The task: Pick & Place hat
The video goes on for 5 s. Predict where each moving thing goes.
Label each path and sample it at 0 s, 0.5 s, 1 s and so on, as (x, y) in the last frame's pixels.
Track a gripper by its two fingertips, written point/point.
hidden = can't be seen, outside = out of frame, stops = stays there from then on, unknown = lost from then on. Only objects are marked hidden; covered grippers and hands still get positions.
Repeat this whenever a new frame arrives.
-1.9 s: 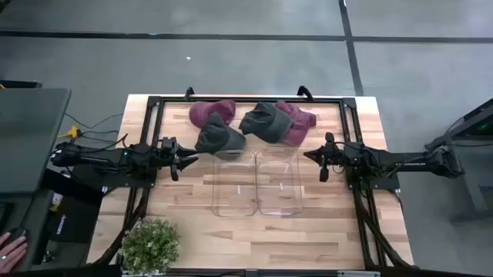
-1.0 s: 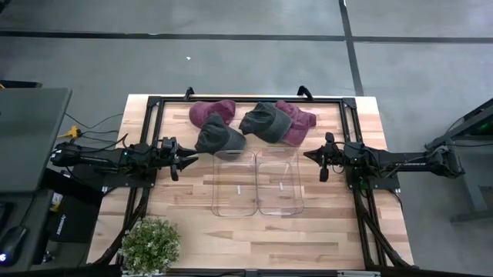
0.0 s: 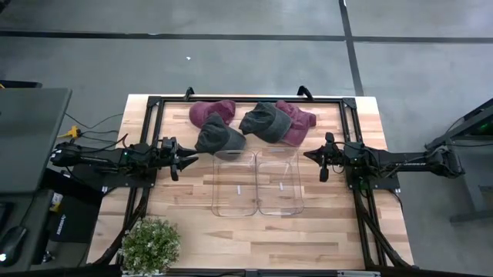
robot's right gripper: (303, 154)/(303, 154) (303, 154)/(303, 154) (303, 154)/(303, 154) (303, 154)/(303, 154) (303, 154)/(303, 154) (303, 154)/(303, 154) (303, 151)/(303, 151) (304, 143)/(304, 143) (303, 138)/(303, 138) stops

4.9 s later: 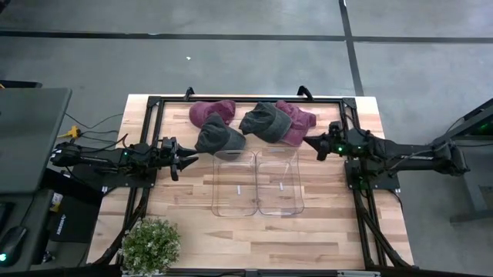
robot's right gripper: (303, 139)/(303, 139) (303, 135)/(307, 134) (300, 130)/(307, 132) (288, 133)/(297, 135) (280, 131)/(290, 133) (277, 129)/(287, 132) (276, 127)/(285, 130) (276, 124)/(285, 127) (271, 124)/(280, 128) (273, 125)/(278, 127) (272, 123)/(272, 123)

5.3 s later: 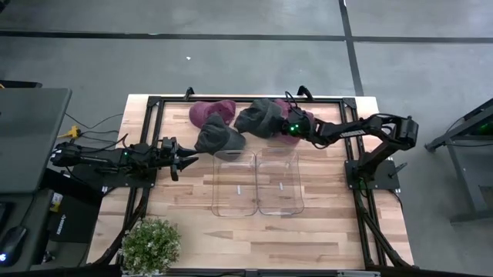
dark gray baseball cap: (260, 119) (265, 112) (265, 114) (264, 120) (273, 157) (283, 175) (277, 162) (273, 152) (283, 162) (287, 158) (286, 151)
robot's right gripper: (271, 122)/(271, 122) (275, 118)/(275, 118) (277, 117)/(277, 117) (289, 126)/(289, 125) (303, 151)/(303, 151) (310, 162)/(309, 162) (302, 156)/(302, 156) (294, 149)/(294, 149) (306, 158)/(306, 158) (311, 155)/(311, 155) (310, 149)/(310, 149)

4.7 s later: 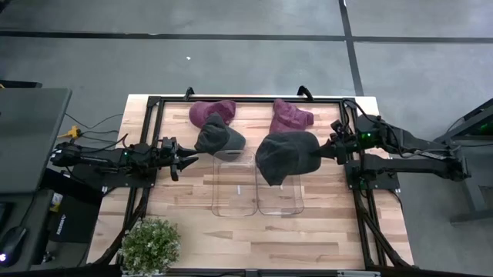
dark gray baseball cap: (287, 155) (285, 148) (284, 145) (284, 135) (284, 124) (284, 113) (283, 106) (285, 99) stops
robot's left gripper: (198, 153)/(198, 159) (198, 153)/(198, 159) (198, 153)/(198, 158) (198, 157)/(198, 160) (196, 144)/(195, 147) (211, 135)/(216, 144) (238, 126)/(245, 140) (255, 113)/(262, 127) (246, 106)/(256, 118) (239, 102)/(253, 111) (249, 112)/(258, 119)
robot's right gripper: (311, 154)/(311, 154) (310, 149)/(310, 149) (310, 146)/(310, 146) (309, 138)/(309, 138) (309, 130)/(309, 130) (307, 123)/(307, 123) (304, 116)/(304, 116) (307, 110)/(307, 110) (308, 107)/(308, 107) (307, 112)/(307, 112) (308, 112)/(308, 112)

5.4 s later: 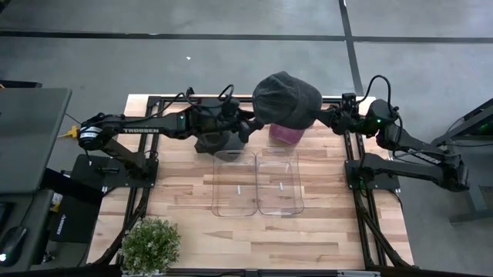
dark gray baseball cap: (286, 100) (286, 100) (285, 102) (284, 102) (283, 103) (282, 103) (279, 103) (266, 108) (250, 118) (236, 131) (231, 143)
robot's left gripper: (259, 114)/(265, 121) (260, 116)/(266, 123) (258, 103)/(265, 108) (266, 102)/(270, 106) (266, 101)/(268, 102) (267, 101)/(267, 101) (265, 100)/(265, 100) (257, 98)/(257, 98) (247, 108)/(247, 108) (233, 121)/(233, 121) (231, 136)/(231, 136)
robot's right gripper: (309, 111)/(309, 111) (309, 112)/(309, 112) (309, 112)/(309, 112) (310, 113)/(309, 113) (309, 114)/(309, 113) (310, 114)/(309, 113) (310, 119)/(308, 114) (316, 123)/(314, 118) (315, 130)/(313, 124) (315, 134)/(313, 127) (315, 135)/(313, 128)

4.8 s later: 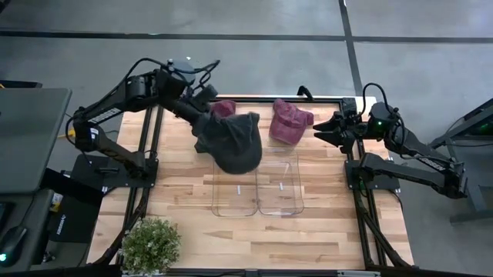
dark gray baseball cap: (231, 140) (230, 147) (234, 166) (235, 168) (234, 176) (234, 183) stops
robot's left gripper: (230, 132)/(230, 132) (232, 146)/(232, 146) (235, 164)/(235, 164) (241, 169)/(241, 169) (242, 175)/(242, 175) (245, 184)/(245, 184) (242, 181)/(242, 181) (250, 169)/(250, 169) (243, 165)/(243, 165) (243, 166)/(243, 166) (239, 162)/(245, 171)

